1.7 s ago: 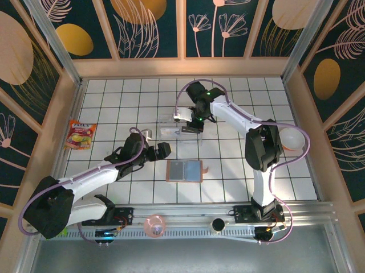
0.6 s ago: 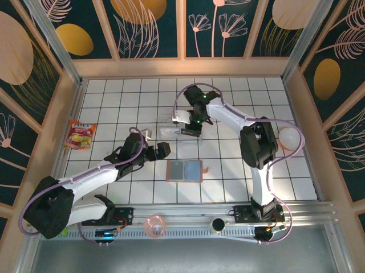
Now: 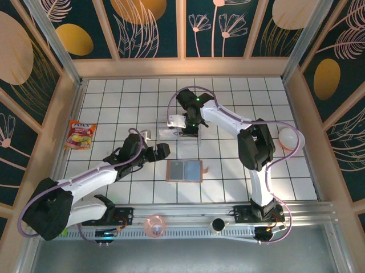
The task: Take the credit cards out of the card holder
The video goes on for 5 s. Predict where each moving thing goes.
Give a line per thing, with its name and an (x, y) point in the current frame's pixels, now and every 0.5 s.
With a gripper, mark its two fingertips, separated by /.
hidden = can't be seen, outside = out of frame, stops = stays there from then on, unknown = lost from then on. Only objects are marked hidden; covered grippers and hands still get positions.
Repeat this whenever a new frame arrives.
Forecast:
robot's left gripper: (153, 152)/(168, 148) (152, 152)/(168, 149) (152, 152)/(168, 149) (152, 151)/(168, 148) (153, 153)/(168, 149) (154, 149)/(169, 146) (152, 149)/(166, 146) (148, 156)/(161, 152) (145, 160)/(157, 156) (159, 162)/(162, 162) (170, 165)/(170, 165)
robot's right gripper: (186, 134)/(186, 133) (185, 132)/(185, 132) (187, 130)/(187, 130) (188, 132)/(188, 132) (187, 133)/(187, 131) (180, 120)/(182, 114) (174, 131)/(180, 127) (171, 170)/(177, 166) (172, 171)/(175, 169) (175, 170)/(175, 170) (172, 171)/(176, 168)

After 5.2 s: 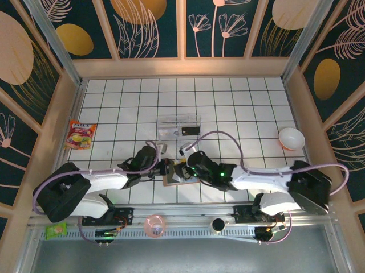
robot's left gripper: (175, 165)/(175, 165) (197, 173)/(198, 173) (175, 159)/(176, 159) (168, 170)/(169, 170) (168, 167)/(170, 168) (165, 169)/(168, 169) (165, 169)/(168, 169) (165, 169)/(168, 169) (170, 167)/(170, 167) stops
robot's right gripper: (176, 165)/(182, 162) (193, 156)/(199, 154) (193, 159)/(194, 159) (189, 175)/(189, 175) (183, 171)/(187, 171) (175, 171)/(180, 171) (175, 174)/(180, 174) (176, 174)/(181, 174) (176, 169)/(181, 169) (176, 169)/(180, 169) (179, 173)/(182, 173)

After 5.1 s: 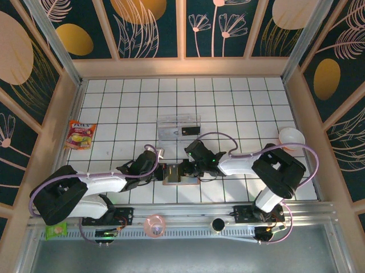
black credit card: (174, 173) (177, 173) (184, 172) (186, 172) (185, 172) (186, 170) (186, 146) (181, 129) (186, 127) (192, 126) (189, 123)
robot's left gripper: (169, 169)/(169, 169) (169, 169)/(169, 169) (169, 169)/(169, 169) (170, 169)/(170, 169) (172, 169)/(172, 169) (172, 168)/(172, 168) (171, 165)/(178, 166) (165, 156)/(181, 158) (157, 155)/(174, 155) (151, 155)/(165, 152) (151, 155)/(165, 152)
robot's right gripper: (179, 173)/(181, 173) (183, 172)/(183, 172) (188, 170)/(189, 170) (192, 171)/(192, 171) (186, 170)/(187, 170) (188, 168)/(188, 168) (189, 146)/(189, 146) (183, 129)/(183, 129) (190, 122)/(190, 122) (191, 124)/(191, 124) (189, 125)/(189, 125)

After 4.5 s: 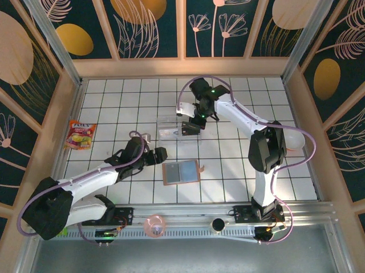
clear plastic organizer: (179, 129) (179, 129) (179, 128) (178, 128) (178, 129) (176, 130) (174, 132) (172, 133) (172, 131) stops
white card: (168, 133) (168, 133) (168, 132) (168, 132) (167, 133) (166, 134) (163, 136) (161, 137) (161, 134) stops
black credit card: (191, 131) (191, 131) (190, 130) (190, 130) (190, 131) (188, 132) (186, 133) stops
black credit card: (192, 126) (189, 123) (187, 119) (192, 120) (197, 120) (196, 120) (187, 120) (179, 119) (178, 119) (180, 125) (181, 130)
robot's left gripper: (151, 155)/(165, 153) (151, 155)/(165, 152) (154, 156)/(162, 153) (156, 152)/(162, 150) (152, 155)/(158, 154) (150, 157)/(156, 156) (147, 157)/(158, 154) (151, 156)/(154, 156) (153, 144)/(153, 144) (149, 136)/(156, 134) (143, 143)/(158, 137)
robot's right gripper: (191, 124)/(191, 124) (189, 125)/(189, 125) (187, 119)/(187, 119) (198, 95)/(198, 95) (204, 109)/(204, 109) (197, 122)/(197, 122) (192, 114)/(192, 114) (180, 118)/(180, 118) (181, 117)/(181, 117) (181, 125)/(181, 125) (181, 126)/(181, 126)

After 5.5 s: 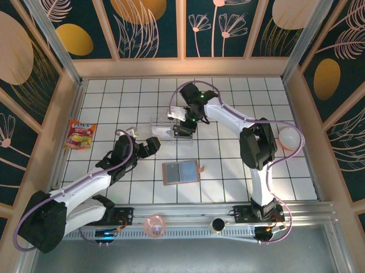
robot's left gripper: (142, 147)/(157, 141) (142, 147)/(157, 141) (141, 150)/(155, 144) (141, 157)/(152, 151) (141, 159)/(152, 153) (144, 161)/(153, 157) (157, 165)/(159, 165) (165, 165)/(165, 165) (175, 164)/(175, 164) (186, 168)/(186, 168) (166, 163)/(170, 163)
robot's right gripper: (182, 128)/(182, 128) (182, 131)/(182, 128) (168, 121)/(172, 116) (164, 174)/(169, 169) (166, 180)/(170, 175) (168, 176)/(168, 176) (171, 169)/(171, 169) (177, 169)/(177, 169) (188, 168)/(197, 167) (196, 165)/(200, 165) (176, 169)/(181, 168)

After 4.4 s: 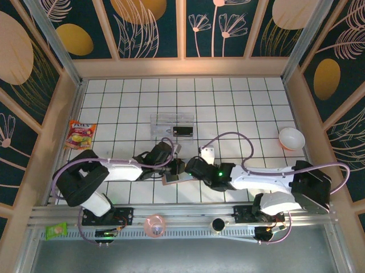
black credit card: (172, 172) (172, 172) (172, 172) (172, 172) (172, 172) (175, 172) (176, 172) (176, 172) (176, 171) (177, 171) (181, 171)
robot's left gripper: (184, 167)/(185, 167) (172, 161)/(176, 161) (160, 168)/(165, 168) (161, 168)/(165, 168) (161, 168)/(165, 167) (162, 168)/(165, 168) (166, 163)/(167, 163) (167, 165)/(167, 165) stops
robot's right gripper: (197, 164)/(202, 164) (180, 167)/(185, 166) (172, 170)/(175, 170) (173, 171)/(177, 170) (175, 170)/(178, 170) (177, 170)/(181, 170) (178, 166)/(182, 166) (177, 168)/(181, 167) (179, 169)/(183, 168) (182, 167)/(182, 167) (189, 165)/(189, 165)

